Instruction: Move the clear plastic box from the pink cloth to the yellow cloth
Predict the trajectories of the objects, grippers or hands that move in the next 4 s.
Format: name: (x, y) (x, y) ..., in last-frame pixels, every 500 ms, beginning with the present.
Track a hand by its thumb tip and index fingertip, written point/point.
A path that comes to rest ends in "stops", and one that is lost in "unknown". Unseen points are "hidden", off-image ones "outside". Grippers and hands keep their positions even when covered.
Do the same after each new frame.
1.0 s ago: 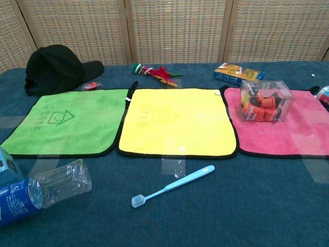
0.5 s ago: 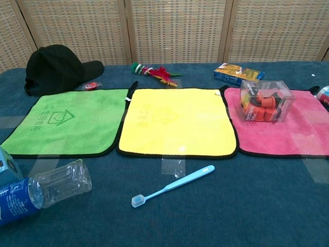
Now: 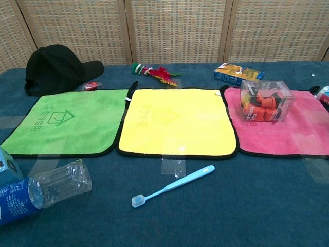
clear plastic box with colorful pieces: (266, 101) (264, 102) (259, 102) (232, 104) (212, 108) (196, 109) (186, 111) (168, 116) (169, 116)
five-fingered robot hand: outside (317, 103)/(313, 89) (288, 111)/(284, 97) (260, 112)/(255, 99) (238, 112)/(233, 99) (222, 110)/(217, 97) (210, 110)/(206, 97) (192, 113)/(188, 100) (190, 76)/(190, 51)

